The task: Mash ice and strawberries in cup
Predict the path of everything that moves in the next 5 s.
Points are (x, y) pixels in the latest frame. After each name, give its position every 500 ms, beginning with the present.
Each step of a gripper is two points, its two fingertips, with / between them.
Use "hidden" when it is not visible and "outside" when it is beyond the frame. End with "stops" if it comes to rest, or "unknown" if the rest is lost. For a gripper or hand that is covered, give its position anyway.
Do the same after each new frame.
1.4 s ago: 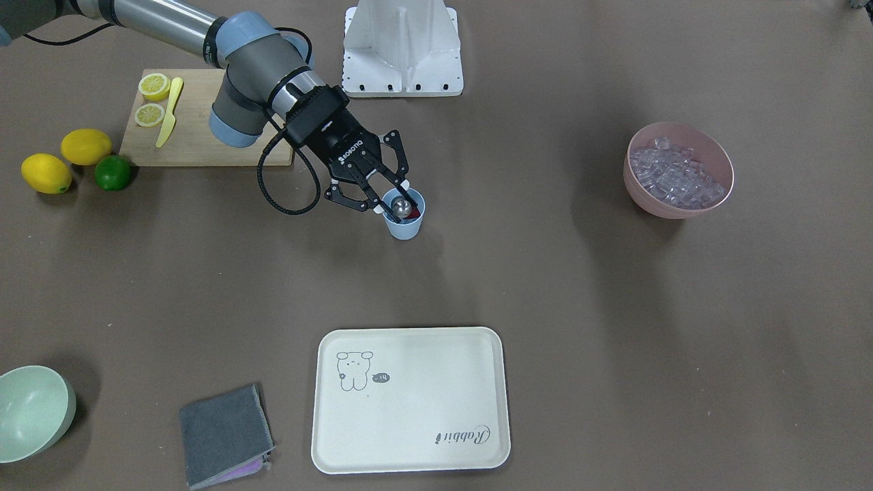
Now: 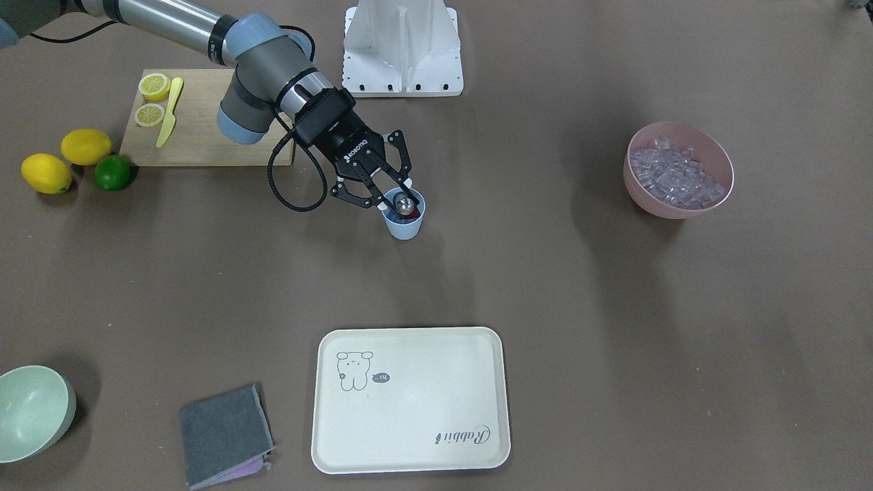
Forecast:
steel muddler with black tip: (405, 214) (350, 230) (296, 247) (241, 263) (202, 263) (166, 262) (130, 261) stops
robot's right gripper: (420, 208)/(406, 220) (427, 211)/(414, 223) (388, 222)/(373, 235) (254, 261)/(238, 270) (174, 288)/(159, 289) (145, 301)/(131, 301) (129, 297)/(114, 297) (133, 298)/(95, 299) (51, 311)/outside outside outside

